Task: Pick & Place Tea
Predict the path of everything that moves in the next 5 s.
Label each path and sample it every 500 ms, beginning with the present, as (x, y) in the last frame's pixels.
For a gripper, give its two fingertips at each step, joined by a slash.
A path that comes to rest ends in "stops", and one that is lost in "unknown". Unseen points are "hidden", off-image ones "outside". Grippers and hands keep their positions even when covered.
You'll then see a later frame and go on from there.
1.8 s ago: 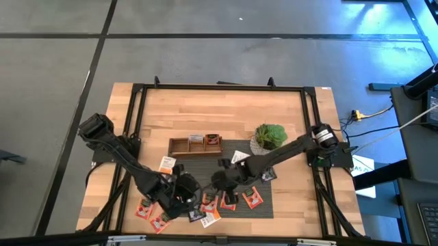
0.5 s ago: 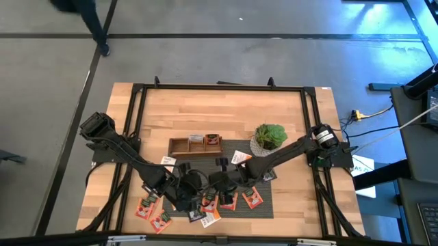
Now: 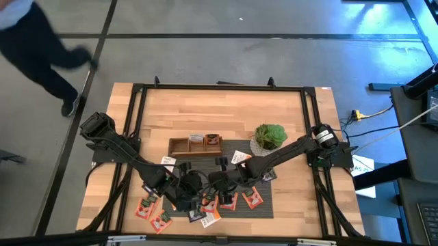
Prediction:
black tea packet: (203, 193) (202, 192) hidden hidden hidden hidden (181, 139) (181, 140) (181, 140) hidden hidden
robot's left gripper: (202, 184)/(203, 188) (202, 184)/(202, 185) (203, 182)/(203, 182) (185, 155)/(185, 155) (175, 138)/(175, 138) (179, 137)/(179, 137) (179, 136)/(179, 136) (178, 134)/(179, 136) (182, 123)/(183, 128) (199, 136)/(199, 142) (211, 185)/(209, 191)
robot's right gripper: (211, 184)/(211, 184) (209, 186)/(209, 185) (220, 187)/(220, 182) (233, 184)/(232, 179) (231, 177)/(231, 172) (231, 177)/(230, 172) (230, 177)/(230, 172) (230, 177)/(230, 172) (230, 177)/(230, 172) (228, 177)/(228, 173) (226, 178)/(226, 173)

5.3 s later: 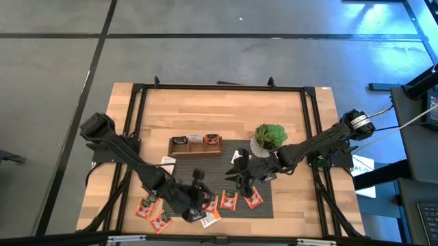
red tea packet: (209, 203) (209, 203) (209, 203) (209, 203) (210, 202) (211, 201) (210, 195) (209, 186) (208, 177) (209, 165) (212, 153)
robot's left gripper: (213, 195)/(212, 201) (217, 203)/(215, 209) (208, 209)/(207, 215) (207, 208)/(206, 214) (207, 206)/(207, 211) (209, 204)/(208, 209) (209, 202)/(209, 208) (208, 204)/(208, 209) (208, 202)/(208, 208) (207, 206)/(206, 212) (207, 208)/(205, 214)
robot's right gripper: (225, 179)/(225, 174) (225, 194)/(223, 187) (217, 200)/(218, 193) (217, 197)/(219, 191) (218, 196)/(220, 191) (217, 197)/(219, 192) (218, 195)/(219, 193) (217, 193)/(217, 193) (215, 178)/(215, 178) (214, 151)/(214, 151) (219, 134)/(219, 134)

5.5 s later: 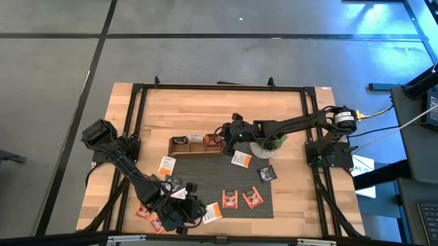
robot's left gripper: (207, 208)/(205, 215) (207, 208)/(205, 215) (209, 204)/(208, 211) (218, 185)/(218, 191) (219, 184)/(219, 190) (215, 196)/(215, 202) (206, 214)/(204, 220) (205, 216)/(204, 222) (205, 218)/(205, 223) (206, 216)/(205, 222) (208, 211)/(208, 216)
robot's right gripper: (219, 135)/(219, 134) (215, 139)/(216, 137) (215, 175)/(214, 172) (214, 173)/(214, 170) (208, 175)/(209, 173) (212, 189)/(212, 186) (222, 203)/(221, 201) (224, 209)/(224, 206) (222, 209)/(222, 200) (219, 205)/(221, 197) (219, 206)/(222, 199)

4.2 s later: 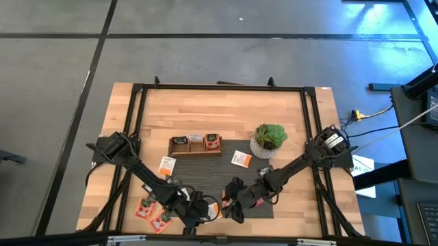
white and orange tea packet: (211, 213) (213, 210) (212, 206) (212, 205) (211, 204) (219, 189) (233, 177) (244, 181) (243, 185) (242, 187) (242, 190)
robot's left gripper: (205, 217)/(205, 223) (207, 215)/(206, 220) (209, 210)/(209, 216) (209, 211)/(209, 217) (211, 214)/(210, 220) (218, 216)/(217, 222) (228, 211)/(227, 217) (235, 195)/(235, 202) (238, 186)/(239, 193) (239, 185)/(239, 191) (239, 190)/(239, 190)
robot's right gripper: (221, 209)/(222, 200) (220, 205)/(222, 198) (218, 207)/(221, 200) (219, 204)/(220, 202) (219, 201)/(219, 200) (226, 186)/(226, 185) (242, 177)/(242, 176) (252, 181)/(252, 180) (250, 185)/(250, 183) (249, 188)/(249, 186) (248, 193)/(248, 191)

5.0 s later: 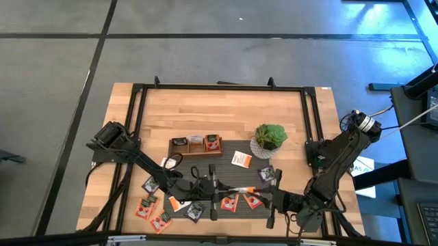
white and orange tea packet: (242, 190) (240, 195) (232, 196) (233, 196) (233, 197) (232, 191) (231, 184) (222, 158) (211, 143) (199, 144) (186, 146)
robot's left gripper: (239, 190)/(239, 190) (237, 196)/(237, 196) (227, 199)/(227, 199) (230, 199)/(230, 199) (229, 198)/(229, 199) (229, 198)/(229, 199) (220, 182)/(221, 190) (204, 173)/(206, 180) (199, 172)/(201, 179) (193, 167)/(196, 175) (189, 173)/(193, 180)
robot's right gripper: (248, 193)/(248, 191) (250, 199)/(251, 189) (239, 195)/(239, 186) (231, 195)/(231, 186) (230, 193)/(230, 193) (230, 192)/(230, 192) (232, 182)/(232, 182) (218, 157)/(218, 157) (215, 139)/(215, 139) (197, 144)/(197, 143) (190, 144)/(190, 144)

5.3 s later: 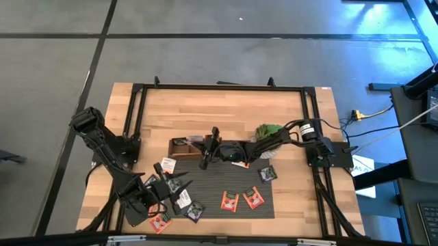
robot's left gripper: (189, 173)/(193, 180) (189, 173)/(193, 180) (191, 177)/(194, 184) (201, 191)/(202, 199) (203, 193)/(203, 201) (203, 193)/(203, 201) (203, 193)/(203, 201) (203, 192)/(203, 201) (206, 202)/(206, 210) (203, 209)/(203, 216) (203, 208)/(203, 216)
robot's right gripper: (192, 143)/(192, 143) (194, 141)/(194, 140) (196, 135)/(199, 131) (200, 166)/(200, 160) (200, 155)/(200, 150) (200, 146)/(201, 141) (199, 135)/(200, 130) (197, 139)/(198, 134) (204, 186)/(204, 180) (208, 197)/(208, 191) (209, 199)/(209, 192)

